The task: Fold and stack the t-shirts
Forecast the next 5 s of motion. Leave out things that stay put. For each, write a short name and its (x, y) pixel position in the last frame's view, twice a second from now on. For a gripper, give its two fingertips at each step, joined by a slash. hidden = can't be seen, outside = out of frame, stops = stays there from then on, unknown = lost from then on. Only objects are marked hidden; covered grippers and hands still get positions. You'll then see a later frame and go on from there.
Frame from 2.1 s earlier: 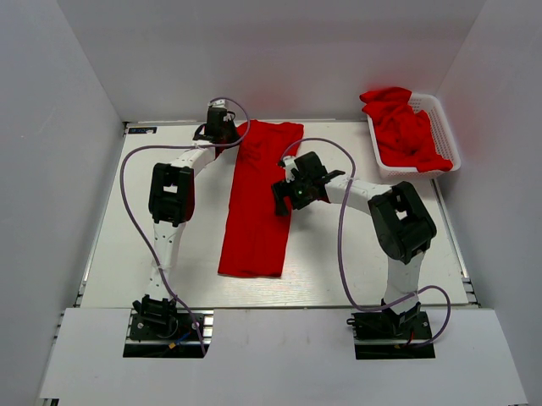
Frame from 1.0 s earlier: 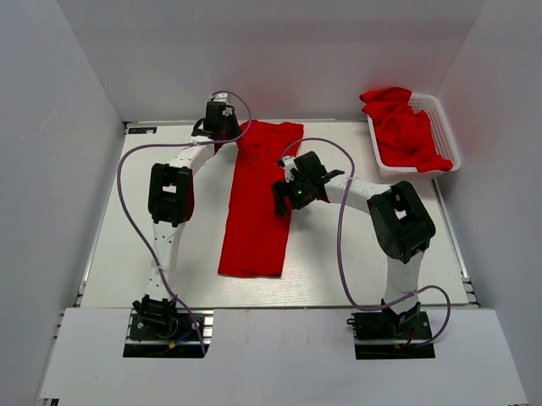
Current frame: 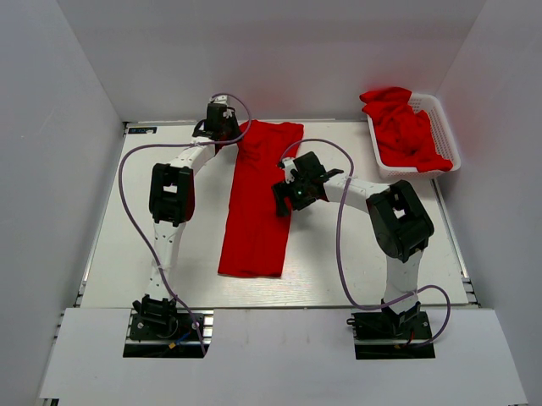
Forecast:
robot's left gripper: (237, 137)/(242, 136) (236, 137)/(242, 135) (239, 140)/(242, 139) (242, 139)/(242, 139) (246, 132)/(246, 132) (247, 124)/(247, 124) (231, 137)/(251, 131) (223, 143)/(245, 137) (199, 225)/(224, 217) (203, 260)/(227, 253) (226, 261)/(231, 260)
robot's right gripper: (277, 214)/(294, 206) (277, 214)/(294, 206) (277, 214)/(294, 206) (277, 214)/(294, 206) (277, 214)/(294, 206) (277, 214)/(294, 205) (277, 213)/(294, 205) (275, 208)/(294, 199) (270, 238)/(291, 232) (267, 265)/(288, 264) (273, 267)/(274, 267)

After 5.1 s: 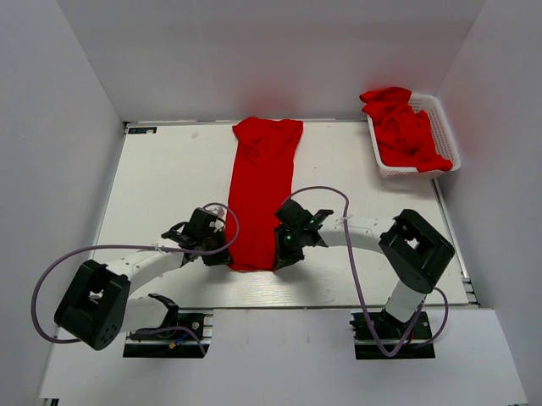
red t-shirt: (260, 194) (260, 198) (260, 190) (260, 181) stops
robot's left gripper: (233, 262)/(233, 262) (228, 272)/(228, 272) (234, 215)/(234, 215) (234, 177)/(234, 177) (242, 174)/(242, 174) (227, 176)/(250, 171) (211, 184)/(236, 177) (208, 198)/(233, 192) (213, 202)/(236, 197) (223, 214)/(233, 212) (234, 213)/(234, 213)
robot's right gripper: (274, 267)/(274, 267) (282, 282)/(282, 282) (278, 232)/(278, 232) (281, 192)/(281, 192) (286, 185)/(286, 185) (279, 184)/(296, 183) (279, 190)/(300, 184) (252, 180)/(272, 175) (267, 178)/(287, 173) (284, 221)/(304, 220) (276, 222)/(285, 222)

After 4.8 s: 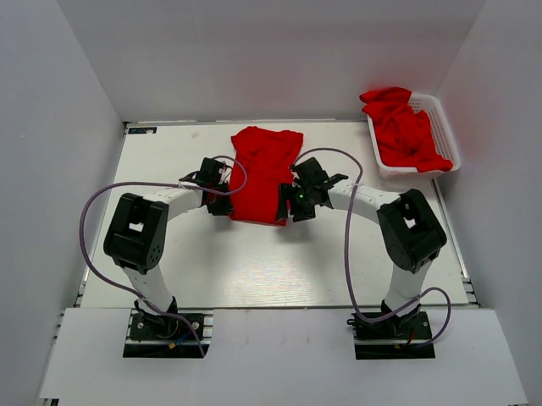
red t-shirt: (263, 175) (260, 181) (264, 194) (264, 199) (266, 193) (268, 188) (268, 186) (268, 184) (268, 184) (257, 180) (213, 162)
robot's left gripper: (230, 213)/(233, 213) (235, 222)/(235, 222) (239, 240)/(239, 240) (233, 196)/(233, 196) (238, 169)/(238, 169) (246, 162)/(246, 162) (233, 162)/(257, 157) (231, 156)/(255, 155) (237, 177)/(255, 179) (247, 178)/(250, 179) (198, 163)/(201, 163)
robot's right gripper: (276, 219)/(293, 219) (282, 225)/(282, 225) (299, 253)/(299, 253) (295, 203)/(295, 203) (297, 186)/(297, 186) (300, 179)/(300, 179) (292, 168)/(311, 171) (295, 168)/(314, 168) (301, 180)/(321, 179) (307, 179)/(328, 178) (312, 183)/(334, 182)

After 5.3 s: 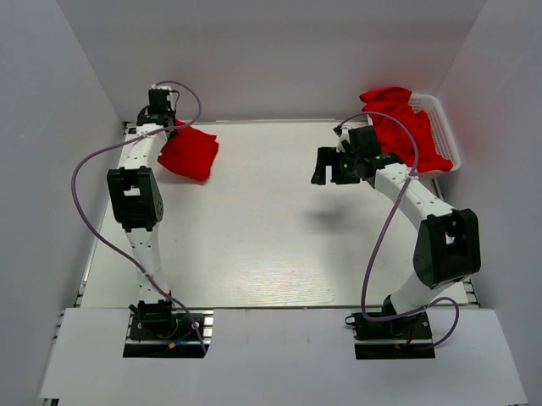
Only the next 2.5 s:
red t-shirt: (187, 151) (168, 147) (153, 145) (148, 147) stops
robot's left gripper: (165, 136)/(168, 136) (141, 137)/(144, 137) (117, 131)/(141, 132) (142, 133)/(166, 131) (214, 186)/(240, 185) (216, 215)/(244, 216)
robot's right gripper: (312, 181)/(335, 180) (310, 178)/(332, 178) (306, 177)/(327, 178) (308, 180)/(329, 182) (322, 204)/(343, 208) (331, 214)/(353, 219)

